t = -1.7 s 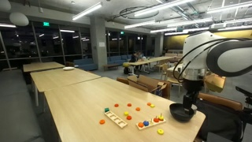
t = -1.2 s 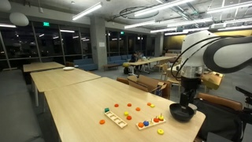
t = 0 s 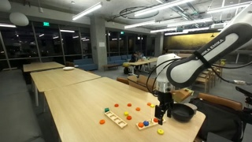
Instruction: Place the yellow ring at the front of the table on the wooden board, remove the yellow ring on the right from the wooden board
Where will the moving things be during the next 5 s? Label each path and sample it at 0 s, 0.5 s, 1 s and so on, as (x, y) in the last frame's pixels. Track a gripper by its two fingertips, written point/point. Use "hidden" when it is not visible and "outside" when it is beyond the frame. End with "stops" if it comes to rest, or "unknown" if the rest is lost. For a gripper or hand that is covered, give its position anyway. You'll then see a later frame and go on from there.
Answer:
gripper: (169, 117)/(161, 124) (162, 123)/(152, 129) (161, 124)/(150, 127) (160, 124)/(149, 126) (162, 126)/(150, 128) (163, 125)/(151, 126) (165, 126)/(153, 128) (168, 129)/(156, 131) (169, 131)/(157, 133) (166, 131)/(159, 132) (165, 131)/(160, 132)

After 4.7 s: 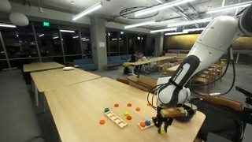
yellow ring: (163, 131) (163, 129) (163, 124) (159, 120) (157, 117) (155, 116) (153, 117) stops
gripper: (165, 131)/(160, 132) (166, 130)/(160, 131) (165, 124)/(160, 125) (162, 119)/(157, 121) (158, 115)/(153, 117) (157, 116)/(152, 117) (155, 117)/(150, 118) stops

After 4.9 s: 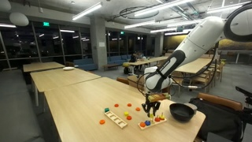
yellow ring: (152, 116) (152, 116) (153, 117) (154, 117) (156, 117) (157, 117) (158, 118) (158, 119) stops
gripper: (154, 115)/(149, 117) (154, 115)/(149, 117) (155, 116)/(150, 117) (157, 117)/(152, 118) (158, 117)/(154, 118) (160, 117)/(156, 118) (161, 118)/(156, 120) (160, 118)/(156, 120) stops

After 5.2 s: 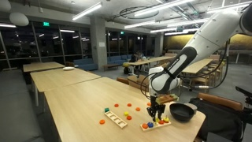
gripper: (159, 119)/(155, 121) (158, 119)/(154, 121) (158, 119)/(153, 120) (158, 118)/(154, 120) (158, 118)/(154, 120) (159, 119)/(154, 121) (160, 120)/(156, 122) (162, 123)/(157, 125) (162, 123)/(158, 125) (161, 121)/(157, 123) (159, 119)/(155, 121)

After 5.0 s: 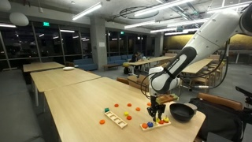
yellow ring: (158, 120) (156, 119) (156, 120) (156, 120) (156, 119) (156, 119) (156, 119) (157, 119) (158, 121) (160, 125) (163, 124)
wooden peg board with rings: (156, 125) (156, 125) (156, 125) (156, 125) (156, 125) (156, 125) (156, 125) (156, 125) (157, 126) (159, 127) (163, 125)
gripper: (159, 119)/(155, 121) (158, 118)/(154, 120) (159, 119)/(154, 121) (158, 119)/(154, 121) (158, 118)/(153, 120) (158, 118)/(153, 120) (158, 118)/(154, 120) (158, 118)/(154, 120) (161, 121)/(156, 123) (163, 123)/(158, 126) (166, 123)/(159, 127)

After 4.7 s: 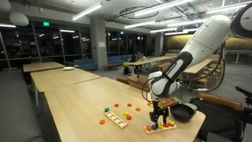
yellow ring: (161, 126) (164, 123) (168, 118) (167, 116) (157, 121) (145, 124) (141, 125) (139, 126) stops
wooden peg board with rings: (160, 128) (164, 124) (168, 119) (165, 118) (156, 122) (145, 125) (141, 127) (139, 128) stops
gripper: (165, 123)/(157, 127) (168, 121)/(160, 125) (173, 114)/(166, 116) (171, 112)/(164, 116) (161, 117)/(153, 122) (149, 120)/(141, 124) (143, 121)/(136, 125) (140, 121)/(139, 122) (144, 113)/(143, 113) (150, 113)/(148, 114) (155, 114)/(148, 118)

